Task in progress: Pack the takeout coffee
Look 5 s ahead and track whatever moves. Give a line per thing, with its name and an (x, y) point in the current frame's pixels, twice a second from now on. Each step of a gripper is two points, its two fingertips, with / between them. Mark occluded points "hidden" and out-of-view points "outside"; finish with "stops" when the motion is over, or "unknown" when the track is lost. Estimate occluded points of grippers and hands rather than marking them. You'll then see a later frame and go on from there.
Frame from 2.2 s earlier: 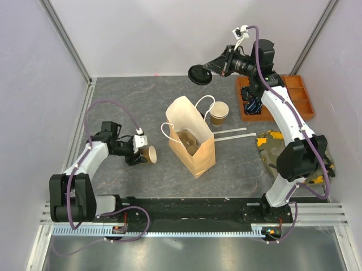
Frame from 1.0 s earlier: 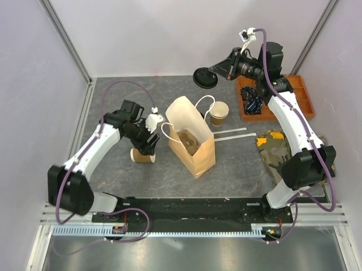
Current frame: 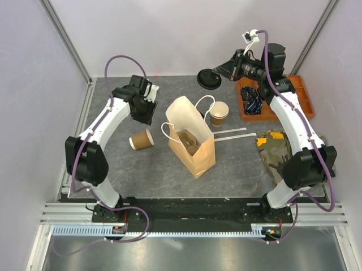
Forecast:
brown paper coffee cup: (141, 139) (139, 139) (145, 138) (155, 143) (157, 156) (158, 158) stops
black plastic cup lid: (209, 79) (212, 79) (214, 80) (213, 81) (213, 80) (213, 80) (214, 79) (214, 79) (212, 82) (200, 101) (188, 119)
brown paper bag with white handles: (191, 137) (191, 137) (191, 137) (191, 137) (191, 137) (191, 137) (191, 137) (178, 128) (149, 108) (144, 107) (139, 106)
robot's left gripper: (144, 122)/(151, 124) (144, 131)/(149, 133) (143, 132)/(143, 132) (149, 137)/(149, 137) (153, 147)/(154, 147) (143, 128)/(149, 128) (167, 87)/(176, 93) (169, 99)/(169, 99) (112, 85)/(112, 85) (103, 88)/(103, 88) (105, 87)/(105, 87)
robot's right gripper: (215, 70)/(215, 70) (219, 70)/(219, 70) (220, 71)/(220, 71) (219, 71)/(219, 71) (218, 71)/(218, 71) (219, 71)/(219, 71) (219, 71)/(219, 71) (221, 68)/(221, 68) (219, 71)/(219, 71) (197, 98)/(197, 98) (190, 110)/(190, 110)

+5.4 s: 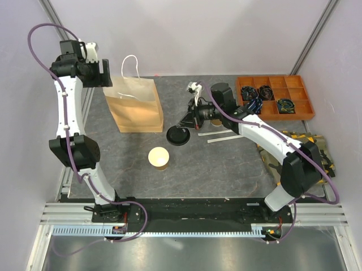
black plastic cup lid: (178, 135) (158, 154) (158, 158) (159, 157) (158, 153) stops
robot's left gripper: (94, 85)/(111, 84) (87, 100)/(104, 98) (116, 131)/(124, 130) (122, 138)/(127, 136) (123, 140)/(128, 137) (123, 141)/(128, 137) (123, 141)/(128, 137) (134, 147)/(135, 145) (151, 153)/(151, 153) stops
robot's right gripper: (178, 125)/(178, 125) (156, 144)/(156, 144) (156, 148)/(156, 148) (157, 149)/(157, 149) (156, 146)/(156, 146) (156, 143)/(156, 143) (156, 146)/(158, 140) (157, 137)/(159, 131) (161, 147)/(161, 147) stops

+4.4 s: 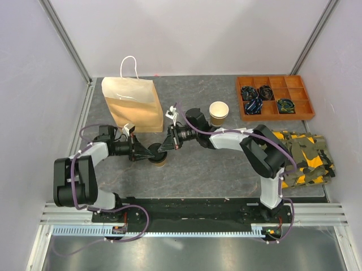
robot's right gripper: (160, 150)/(160, 150) (159, 148)/(159, 148) (159, 148)/(159, 148) (159, 149)/(159, 149) (160, 140)/(160, 140) (161, 151)/(161, 151) (156, 137)/(156, 137) (163, 147)/(163, 147) (162, 149)/(162, 149) (157, 155)/(157, 155) (165, 168)/(165, 168)

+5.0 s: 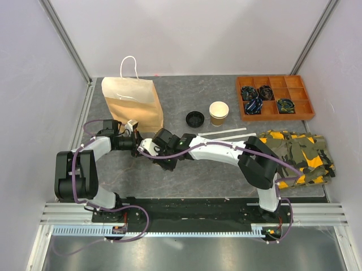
robot's left gripper: (156, 151)/(156, 151) (156, 151)/(156, 151) (156, 151)/(156, 151) (156, 151)/(156, 151) (156, 151)/(156, 151) (156, 151)/(156, 151) (156, 151)/(156, 151) (151, 145)/(155, 142) (148, 134)/(157, 149) (157, 138)/(162, 155) (157, 138)/(162, 155)
robot's right gripper: (164, 168)/(164, 168) (151, 150)/(151, 150) (156, 156)/(156, 156) (153, 145)/(153, 145) (158, 153)/(158, 153) (157, 136)/(157, 136) (158, 144)/(158, 144) (156, 139)/(162, 131) (166, 129)/(178, 120) (171, 129)/(183, 121) (174, 127)/(186, 119)

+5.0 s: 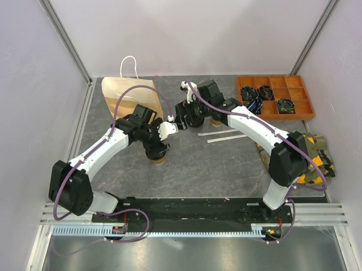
brown paper coffee cup: (157, 154) (157, 154) (158, 152) (160, 147) (161, 125) (145, 97) (129, 87) (118, 86) (116, 85) (113, 85) (110, 85)
black plastic cup lid: (156, 151) (156, 151) (157, 149) (158, 144) (156, 123) (137, 97) (123, 88) (112, 87) (110, 85) (108, 85) (105, 85)
brown paper bag with white handles: (133, 104) (133, 104) (133, 104) (133, 104) (133, 104) (133, 104) (135, 104) (138, 105) (143, 106) stops
robot's left gripper: (157, 138)/(162, 155) (157, 139)/(162, 156) (156, 140)/(161, 157) (157, 140)/(160, 154) (156, 114)/(161, 131) (131, 85)/(144, 99) (113, 80)/(130, 90) (102, 81)/(119, 87) (100, 79)/(118, 85) (99, 77)/(118, 83) (91, 79)/(110, 84)
robot's right gripper: (174, 127)/(186, 119) (175, 127)/(186, 120) (175, 128)/(186, 120) (174, 123)/(186, 116) (162, 80)/(176, 72) (146, 82)/(159, 71) (149, 81)/(156, 73) (152, 81)/(152, 81) (160, 91)/(160, 91) (155, 87)/(166, 78) (140, 80)/(150, 72)

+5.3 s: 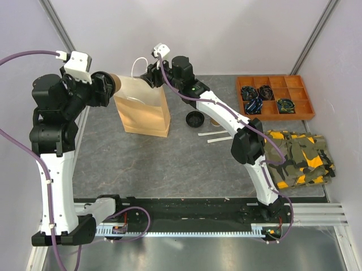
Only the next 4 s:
brown paper coffee cup: (108, 85) (117, 86) (139, 110) (145, 118) (151, 123) (160, 121) (171, 116) (170, 122) (170, 128)
black plastic cup lid: (103, 85) (112, 86) (130, 109) (136, 117) (142, 121) (151, 118) (164, 112) (165, 118) (167, 125)
brown paper bag with white handles: (143, 106) (149, 108) (169, 135) (169, 141) (171, 145) stops
brown cardboard cup carrier: hidden (149, 112) hidden (170, 146) (172, 148) stops
robot's left gripper: (91, 80)/(111, 85) (102, 81)/(120, 86) (123, 102)/(136, 110) (127, 110)/(138, 120) (138, 112)/(147, 124) (146, 109)/(153, 123) (161, 102)/(168, 116) (163, 110)/(168, 126) (167, 115)/(170, 131)
robot's right gripper: (142, 76)/(147, 71) (150, 86)/(150, 86) (155, 107)/(155, 107) (165, 115)/(165, 115) (178, 138)/(179, 135) (178, 122)/(191, 103) (192, 83)/(205, 72) (182, 101)/(188, 91) (183, 105)/(186, 97)

